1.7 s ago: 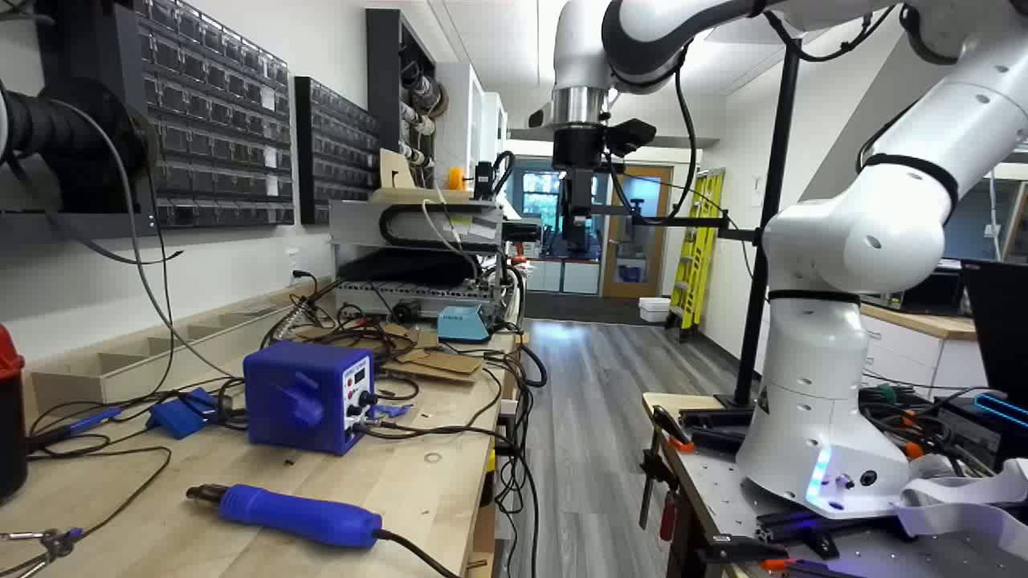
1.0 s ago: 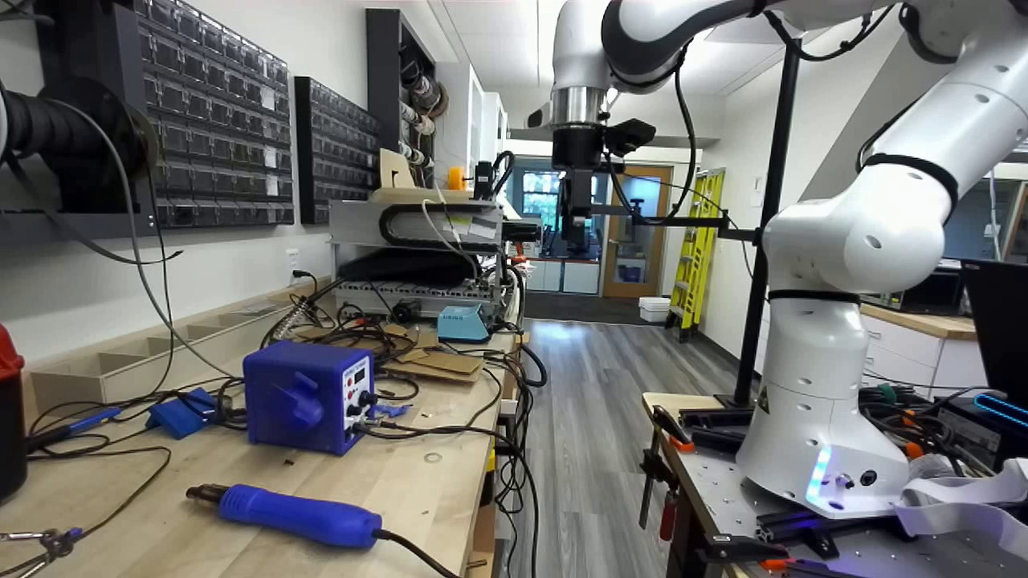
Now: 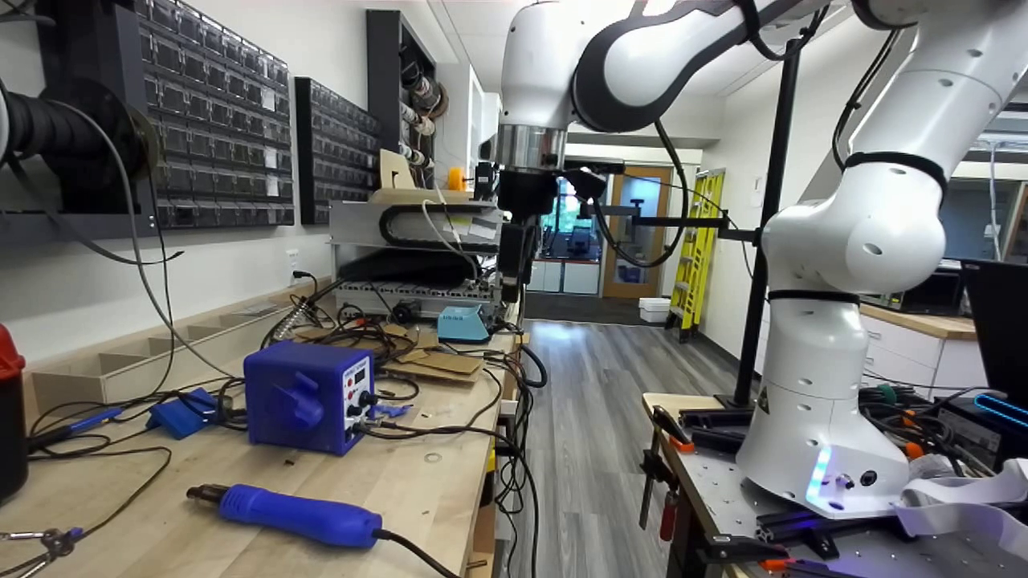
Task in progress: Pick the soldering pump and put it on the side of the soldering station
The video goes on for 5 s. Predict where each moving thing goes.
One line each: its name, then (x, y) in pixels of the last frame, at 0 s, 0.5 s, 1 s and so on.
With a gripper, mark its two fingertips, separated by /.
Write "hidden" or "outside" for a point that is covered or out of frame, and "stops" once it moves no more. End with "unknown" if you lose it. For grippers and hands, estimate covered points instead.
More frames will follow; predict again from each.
gripper: (521, 282)/(508, 299) (492, 313)/(471, 335) (489, 315)/(467, 337) (485, 331)/(464, 355) (455, 356)/(431, 384) (414, 386)/(376, 417) (382, 420)/(335, 458) (374, 428)/(326, 468) (372, 446)/(327, 492) (343, 466)/(300, 518) (321, 472)/(278, 524)

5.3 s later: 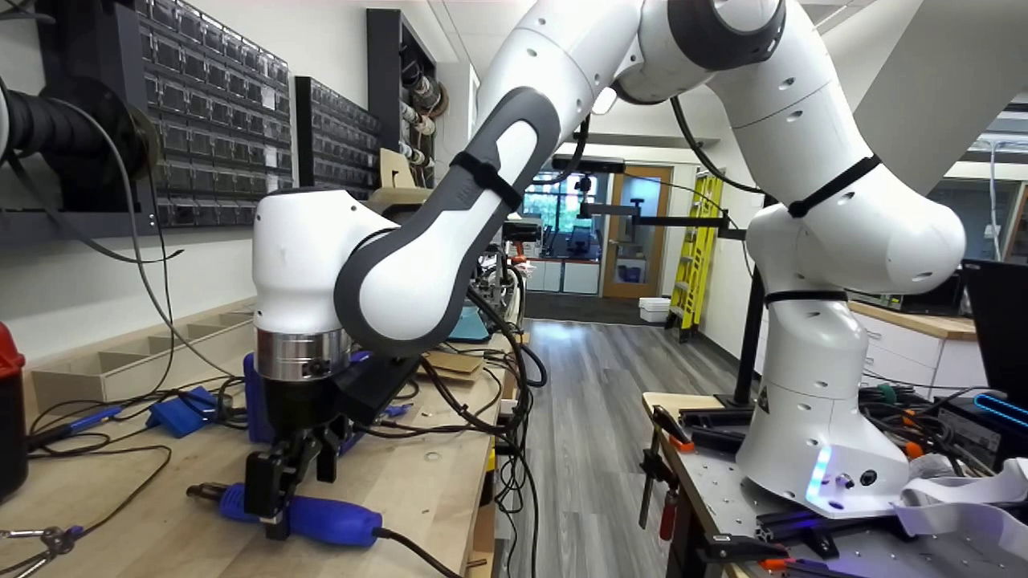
blue soldering pump with black nozzle: (291, 512) (291, 513) (277, 510) (256, 504) (235, 465) (213, 408) (235, 369) (271, 354) (300, 357) (319, 379) (320, 389)
gripper: (324, 480)/(280, 533) (320, 497)/(286, 539) (312, 514)/(294, 537) (293, 512)/(274, 535) (258, 479)/(236, 500) (235, 418)/(210, 434) (256, 373)/(233, 386) (288, 358)/(267, 369) (315, 359)/(296, 370) (339, 381)/(321, 393) (337, 393)/(318, 405)

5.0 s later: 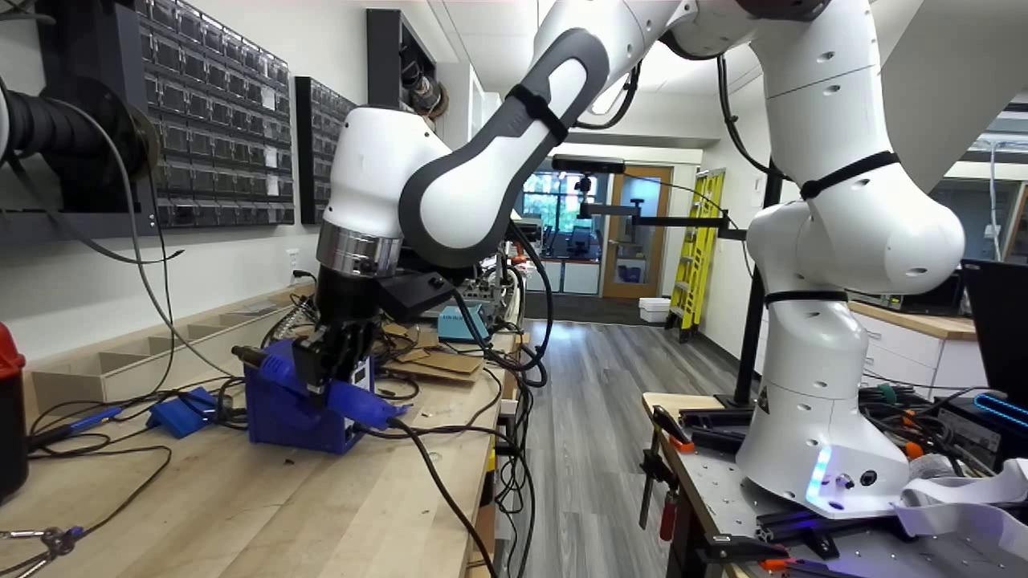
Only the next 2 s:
blue soldering pump with black nozzle: (320, 389) (300, 376) (302, 384) (306, 393) (312, 405)
gripper: (337, 393)/(318, 405) (317, 380)/(297, 391) (318, 385)/(299, 397) (318, 386)/(299, 397) (335, 387)/(298, 411)

